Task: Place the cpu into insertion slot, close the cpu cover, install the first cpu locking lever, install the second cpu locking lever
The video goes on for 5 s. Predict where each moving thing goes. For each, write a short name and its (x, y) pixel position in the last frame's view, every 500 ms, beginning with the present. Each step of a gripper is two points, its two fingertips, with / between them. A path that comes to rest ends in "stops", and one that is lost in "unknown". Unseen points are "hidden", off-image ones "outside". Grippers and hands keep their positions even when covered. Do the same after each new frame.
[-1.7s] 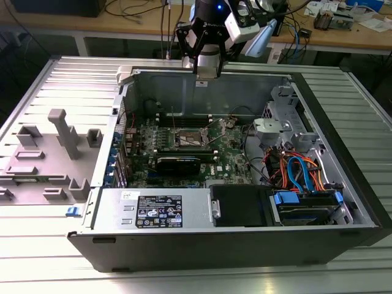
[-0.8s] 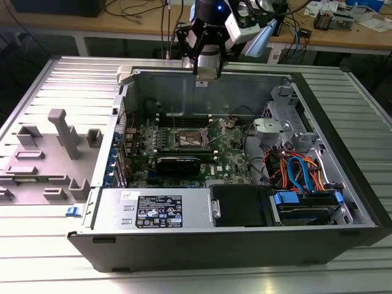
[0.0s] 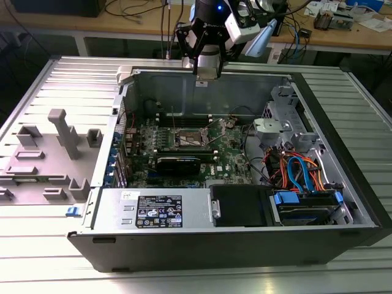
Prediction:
silver cpu chip: (207, 73) (207, 74) (207, 75) (207, 75) (207, 76) (207, 77) (208, 77) (208, 78) (208, 79) stops
gripper: (216, 74)/(196, 73) (216, 74)/(196, 73) (217, 75)/(196, 74) (217, 76)/(196, 75) (217, 77)/(196, 76) (217, 77)/(196, 76) (217, 77)/(197, 76) (217, 78)/(197, 77) (217, 80)/(197, 79) stops

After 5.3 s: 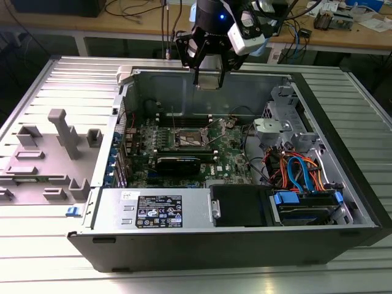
silver cpu chip: (208, 83) (208, 83) (209, 84) (209, 85) (209, 86) (209, 87) (209, 88) (209, 90) (209, 91) stops
gripper: (218, 83)/(197, 82) (218, 84)/(197, 82) (218, 84)/(197, 82) (218, 85)/(197, 83) (219, 87)/(197, 85) (219, 87)/(197, 85) (219, 89)/(198, 86) (220, 91)/(199, 87) (220, 93)/(199, 88) stops

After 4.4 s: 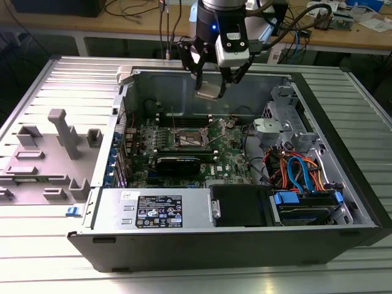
gripper: (220, 94)/(200, 89) (220, 95)/(201, 89) (220, 96)/(201, 89) (220, 96)/(201, 89) (220, 96)/(201, 89) (220, 96)/(202, 89) (221, 97)/(202, 89) (221, 99)/(204, 89) (221, 100)/(205, 90) stops

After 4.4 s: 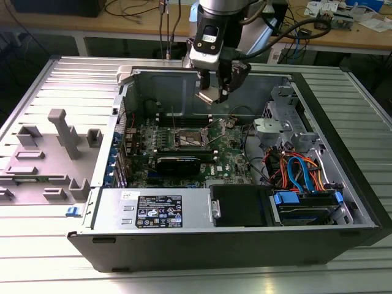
silver cpu chip: (209, 96) (209, 96) (209, 96) (209, 97) (209, 97) (208, 98) (207, 100) (206, 102) (204, 104) stops
gripper: (220, 100)/(206, 90) (220, 101)/(207, 90) (220, 103)/(207, 91) (219, 103)/(207, 91) (219, 103)/(207, 91) (218, 105)/(208, 92) (217, 107)/(207, 94) (215, 110)/(207, 97) (213, 113)/(206, 99) (211, 115)/(206, 101) (209, 116)/(205, 102)

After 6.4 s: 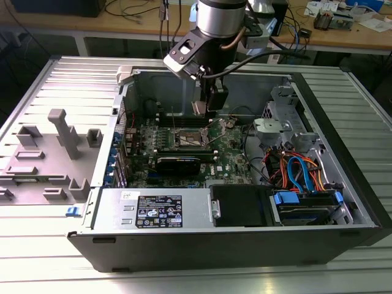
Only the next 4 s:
silver cpu chip: (202, 107) (202, 108) (202, 108) (203, 109) (203, 110) (202, 111) (201, 113) (200, 114) (199, 116)
gripper: (209, 116)/(205, 103) (208, 118)/(205, 104) (208, 119)/(205, 105) (208, 119)/(206, 106) (209, 119)/(206, 106) (209, 119)/(206, 106) (208, 121)/(205, 107) (206, 124)/(203, 111) (204, 125)/(202, 111)

